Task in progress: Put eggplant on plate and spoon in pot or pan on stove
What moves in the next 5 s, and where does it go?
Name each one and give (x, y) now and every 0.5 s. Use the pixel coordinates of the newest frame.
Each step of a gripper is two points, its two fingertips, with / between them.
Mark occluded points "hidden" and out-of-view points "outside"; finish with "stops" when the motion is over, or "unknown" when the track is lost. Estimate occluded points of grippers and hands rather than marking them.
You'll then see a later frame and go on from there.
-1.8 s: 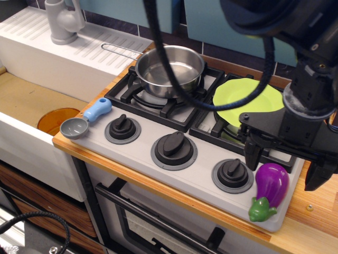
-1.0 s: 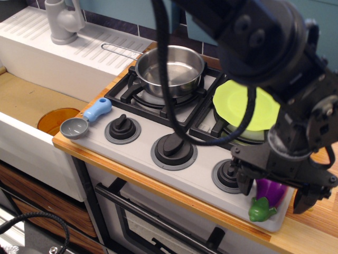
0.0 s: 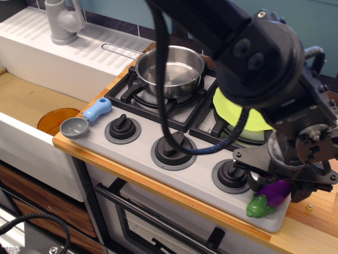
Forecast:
purple toy eggplant: (273, 193) (274, 193) (275, 195) (280, 186) (271, 154) (258, 118) (251, 102) (253, 107) stops
black robot gripper: (255, 190)/(295, 202) (256, 192)/(296, 203) (258, 194)/(300, 207) (263, 185)/(307, 199) (255, 153)/(295, 167) (243, 117)/(279, 131) (233, 100)/(269, 114) (226, 104)/(267, 120) (224, 92)/(268, 110) (224, 86)/(268, 104) (172, 66)/(211, 89)

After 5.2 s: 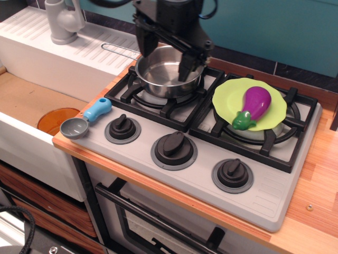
grey spoon with blue handle: (86, 119) (86, 119) (86, 119) (86, 119) (86, 119) (86, 119) (87, 120) (86, 112) (90, 91) (117, 52) (153, 54)
black robot gripper: (145, 57)/(182, 81) (120, 67)/(154, 89) (95, 86)/(127, 106) (82, 87)/(114, 105) (82, 94)/(112, 109) (86, 104)/(113, 116) (96, 109)/(112, 117) (95, 102)/(113, 111) (99, 83)/(118, 92) (123, 45)/(144, 54) (157, 47)/(178, 56)

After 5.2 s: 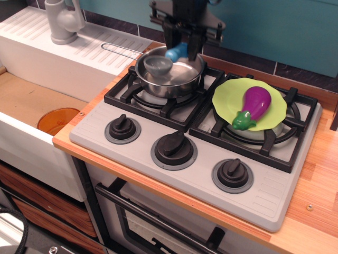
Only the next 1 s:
grey spoon with blue handle: (168, 59) (172, 73) (172, 74)
black robot gripper: (172, 52)/(192, 61) (173, 54)/(200, 64) (172, 50)/(207, 63)

